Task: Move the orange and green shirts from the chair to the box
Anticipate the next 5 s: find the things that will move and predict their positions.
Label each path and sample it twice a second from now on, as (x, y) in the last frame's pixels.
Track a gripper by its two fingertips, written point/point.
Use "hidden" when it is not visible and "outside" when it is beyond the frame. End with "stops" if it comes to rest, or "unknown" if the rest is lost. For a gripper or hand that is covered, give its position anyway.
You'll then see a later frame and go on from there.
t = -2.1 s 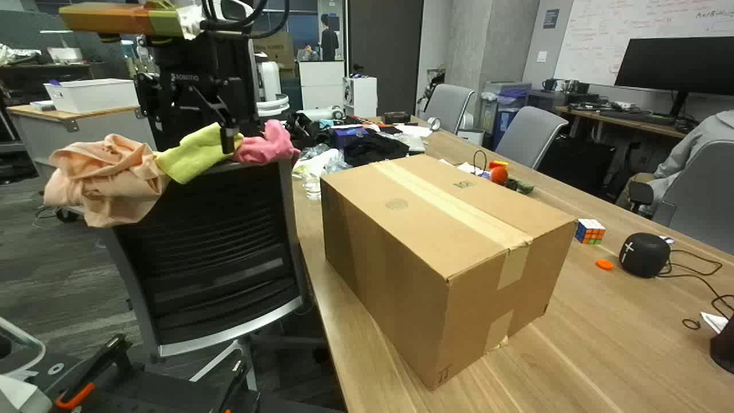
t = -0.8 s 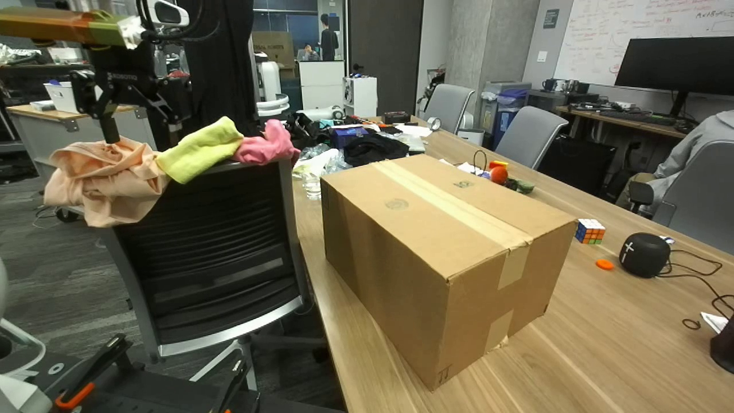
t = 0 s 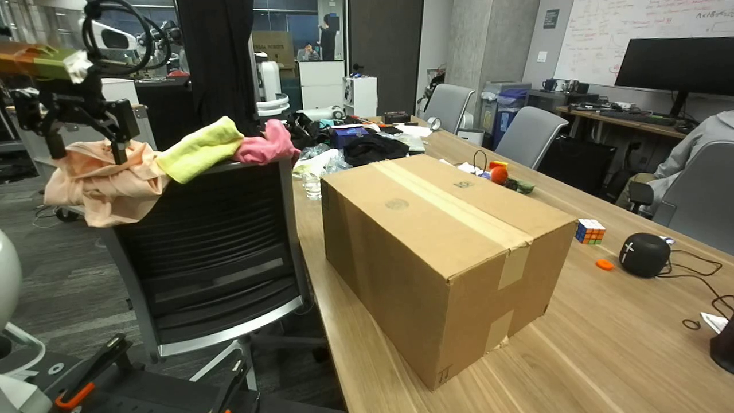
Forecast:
light orange shirt: (108, 179) (108, 180) (108, 181) (108, 182) (108, 184) (119, 152) (146, 101) (178, 68) (225, 54) (299, 47) (372, 40)
lime green shirt: (198, 151) (198, 151) (198, 151) (196, 151) (194, 151) (195, 150) (197, 145) (200, 138) (209, 137) (224, 137) (239, 137)
gripper: (122, 162)/(65, 158) (110, 164)/(53, 162) (107, 165)/(50, 164) (116, 173)/(62, 177) (110, 176)/(84, 178) (111, 138)/(104, 138) (139, 68)/(133, 68) (179, 31)/(173, 31) (197, 28)/(191, 28) (263, 4)/(259, 3) outside

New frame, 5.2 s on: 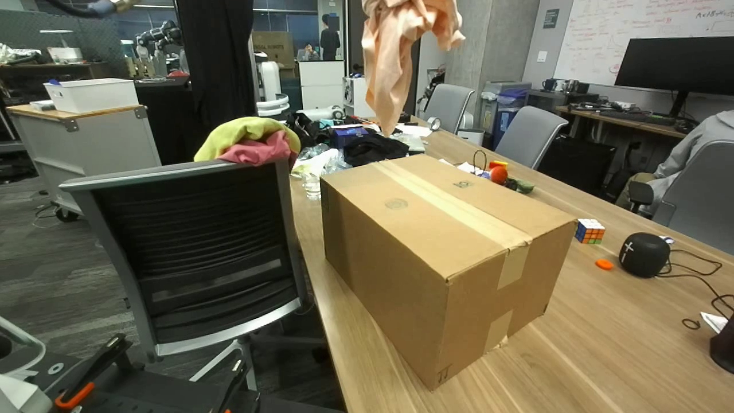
light orange shirt: (401, 37) (424, 129) (440, 196) stops
gripper: outside (439, 2)/(430, 6) (431, 21)/(407, 38) (358, 43)/(328, 61) (289, 67)/(253, 76) (244, 105)/(202, 110) (232, 123)/(190, 128) (235, 122)/(194, 128) (246, 120)/(208, 130) (255, 118)/(220, 132) (261, 122)/(227, 137)

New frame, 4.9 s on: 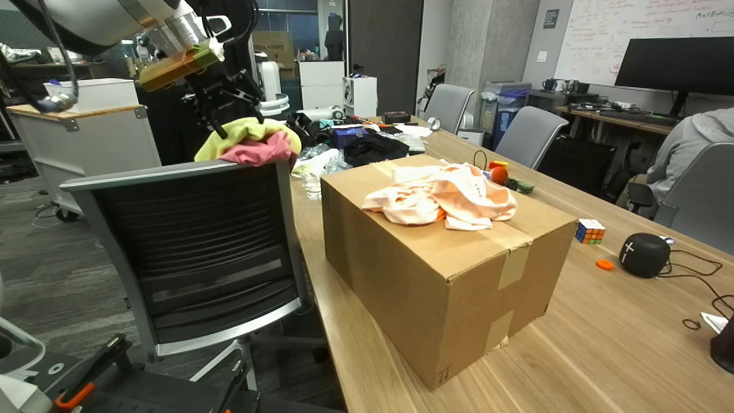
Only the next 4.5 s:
lime green shirt: (245, 138) (246, 139) (247, 137) (237, 121) (225, 99) (244, 85) (284, 77) (327, 92) (375, 133) (423, 175)
gripper: (261, 122)/(226, 137) (259, 130)/(239, 138) (250, 132)/(247, 133) (247, 117)/(244, 118) (225, 77)/(222, 78) (204, 17)/(200, 18) (245, 0)/(241, 1) (335, 53)/(333, 54) (421, 15)/(415, 17) (409, 23)/(382, 34)

